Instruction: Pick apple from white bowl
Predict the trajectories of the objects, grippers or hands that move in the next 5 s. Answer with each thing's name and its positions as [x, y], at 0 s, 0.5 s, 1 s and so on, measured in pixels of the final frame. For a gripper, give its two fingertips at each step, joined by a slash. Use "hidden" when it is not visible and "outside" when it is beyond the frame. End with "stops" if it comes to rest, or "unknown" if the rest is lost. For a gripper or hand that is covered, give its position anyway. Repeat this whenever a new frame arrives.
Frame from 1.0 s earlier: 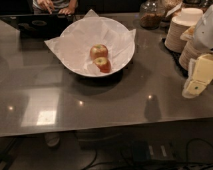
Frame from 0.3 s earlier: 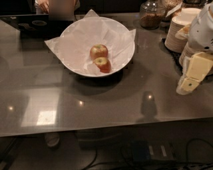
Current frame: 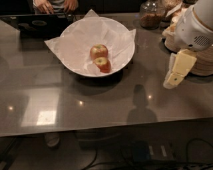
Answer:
robot gripper: [168, 86]/[163, 34] [156, 80]/[153, 32] [149, 77]/[147, 31] [146, 76]/[144, 30] [136, 70]/[133, 29] [126, 63]/[122, 30] [120, 58]/[116, 31] [114, 59]/[108, 36] [110, 60]/[103, 40] [110, 64]/[103, 45] [110, 68]/[102, 50]

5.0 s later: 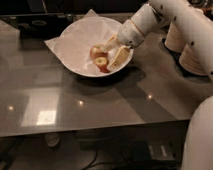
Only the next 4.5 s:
red-yellow apple: [102, 65] [102, 65] [102, 64] [101, 64] [101, 64] [101, 63] [100, 62] [100, 62] [101, 62] [106, 55]
red-yellow apple: [99, 53] [97, 53] [95, 53] stops
white paper liner: [93, 45] [91, 46] [90, 46] [89, 46] stops
robot gripper: [110, 68]/[102, 50] [109, 70]/[102, 52] [107, 70]/[101, 52] [105, 69]/[99, 52] [105, 69]/[98, 52] [104, 70]/[96, 55] [102, 72]/[93, 62] [102, 72]/[93, 62] [103, 72]/[94, 61] [107, 65]/[100, 50]

